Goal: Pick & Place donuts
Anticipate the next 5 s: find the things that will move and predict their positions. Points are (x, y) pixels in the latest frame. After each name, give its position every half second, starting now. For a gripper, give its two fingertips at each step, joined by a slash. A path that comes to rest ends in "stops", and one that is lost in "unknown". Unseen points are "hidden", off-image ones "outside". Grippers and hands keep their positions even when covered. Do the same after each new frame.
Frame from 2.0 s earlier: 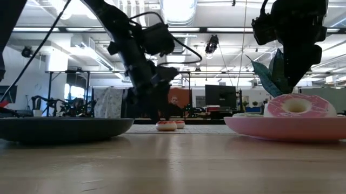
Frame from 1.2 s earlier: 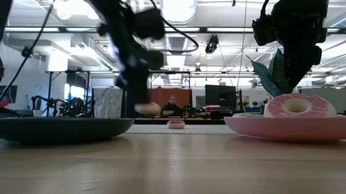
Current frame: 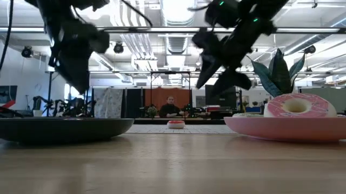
red frosted donut: (176, 124) (176, 124) (169, 114) (162, 103) (147, 106) (130, 112) (113, 118) (109, 119) stops
robot's left gripper: (84, 91)/(87, 87) (102, 54)/(107, 47) (101, 54)/(107, 47) (94, 56)/(99, 51) (74, 55)/(79, 51) (69, 50)/(72, 45) (62, 58)/(64, 56) (86, 77)/(90, 74) (93, 109)/(98, 107) (97, 121)/(102, 119) (96, 120)/(96, 120)
robot's right gripper: (197, 90)/(206, 98) (177, 112)/(186, 115) (173, 125)/(181, 127) (169, 111)/(169, 111) (117, 83)/(117, 83) (105, 119)/(107, 120) (111, 110)/(122, 114) (149, 60)/(158, 63) (159, 51)/(166, 54) (162, 53)/(169, 56) (162, 53)/(169, 56)

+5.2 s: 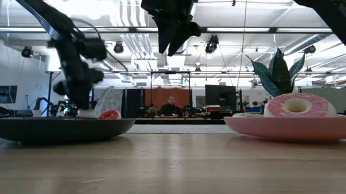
red frosted donut: (110, 119) (110, 119) (108, 119) (106, 119) (103, 119) (101, 119) (91, 119) (77, 118) (76, 119) (77, 119) (79, 119)
blue frosted donut: (87, 114) (55, 75) (41, 92) (27, 109) (18, 118) (16, 117) (14, 117) (13, 117) (12, 118) (24, 114) (53, 110)
robot's left gripper: (86, 110)/(86, 110) (56, 74)/(56, 74) (25, 107)/(25, 107) (30, 103)/(29, 100) (24, 108)/(24, 105) (27, 107)/(25, 104) (21, 121)/(18, 117) (38, 112)/(35, 109) (31, 116)/(26, 112) (38, 119)/(36, 118) (63, 107)/(63, 107)
robot's right gripper: (162, 53)/(169, 56) (159, 52)/(166, 55) (157, 50)/(165, 53) (156, 50)/(165, 53) (157, 51)/(165, 54) (155, 50)/(164, 54) (158, 56)/(166, 58) (159, 58)/(167, 61) stops

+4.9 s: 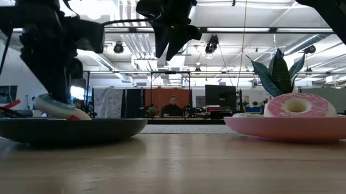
red frosted donut: (78, 119) (79, 119) (79, 119) (79, 119) (79, 119) (79, 119) (80, 119) (84, 114) (86, 110) (86, 114) (88, 120)
blue frosted donut: (56, 107) (42, 123) hidden hidden hidden hidden hidden hidden hidden hidden hidden
robot's left gripper: (65, 103)/(65, 103) (56, 116)/(54, 114) (69, 91)/(67, 88) (71, 99)/(64, 100) (75, 99)/(63, 102) (79, 106)/(64, 111) (80, 110)/(68, 115) (78, 113)/(72, 115) (77, 100)/(77, 100) (94, 100)/(94, 100) (86, 120)/(86, 119)
robot's right gripper: (159, 58)/(167, 60) (160, 58)/(168, 61) (159, 57)/(167, 60) (158, 55)/(166, 58) (158, 56)/(166, 58) (158, 56)/(166, 58) (159, 56)/(167, 58) (161, 60)/(169, 62) (163, 43)/(169, 45) (176, 43)/(182, 45) (187, 50)/(193, 51)

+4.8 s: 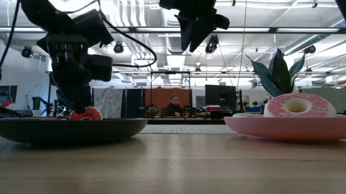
red frosted donut: (86, 116) (91, 123) (94, 124) stops
black plate: (67, 131) (75, 131) (80, 130) stops
robot's left gripper: (83, 113)/(83, 113) (91, 121)/(91, 120) (89, 118)/(89, 117) (95, 88)/(95, 88) (101, 91)/(106, 89) (105, 103)/(111, 103) (103, 111)/(108, 111) (104, 112)/(108, 111) (101, 121)/(106, 119) (105, 122)/(105, 121) (120, 93)/(120, 93)
robot's right gripper: (184, 51)/(190, 52) (193, 51)/(199, 52) (194, 53)/(200, 54) (195, 52)/(200, 52) (193, 54)/(197, 55) (196, 61)/(199, 61) (191, 61)/(194, 62) (187, 61)/(191, 62) (187, 61)/(191, 62) (188, 62)/(192, 63) (182, 60)/(186, 62)

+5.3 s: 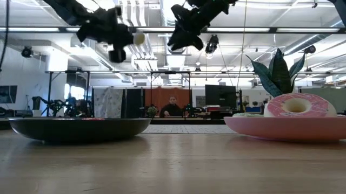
orange frosted donut: (138, 38) (137, 13) (135, 25) (142, 14) (154, 14) (158, 16) (161, 23) (163, 41) (150, 61) (137, 82) (127, 101)
robot's left gripper: (139, 42)/(139, 42) (137, 17)/(137, 17) (132, 24)/(132, 24) (140, 13)/(140, 13) (154, 12)/(154, 12) (155, 15)/(155, 15) (155, 23)/(157, 20) (131, 56)/(134, 52) (112, 46)/(115, 41) (83, 57)/(85, 52) (71, 65)/(73, 59)
robot's right gripper: (167, 46)/(170, 50) (157, 28)/(159, 34) (151, 19)/(153, 21) (148, 9)/(154, 11) (150, 12)/(158, 15) (154, 18)/(160, 19) (157, 23)/(159, 23) (163, 41)/(163, 41) (156, 53)/(156, 53) (131, 69)/(131, 69) (120, 99)/(120, 99)

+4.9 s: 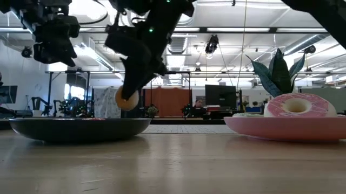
orange frosted donut: (127, 99) (125, 113) (122, 118) (118, 122) (116, 123) hidden hidden hidden hidden hidden hidden
robot's left gripper: (73, 63)/(74, 57) (67, 62)/(68, 56) (67, 57)/(67, 50) (66, 54)/(66, 48) (66, 53)/(66, 47) (65, 52)/(65, 45) (87, 63)/(89, 58) (115, 100)/(119, 96) (117, 113)/(120, 112) (117, 118)/(120, 117) (117, 123)/(118, 123)
robot's right gripper: (125, 97)/(125, 97) (122, 117)/(122, 117) (123, 116)/(124, 114) (114, 124)/(119, 121) (104, 101)/(115, 101) (114, 93)/(126, 96) (126, 93)/(136, 97) (159, 56)/(167, 59) (162, 60)/(170, 62) (165, 74)/(172, 75) (161, 74)/(169, 75)

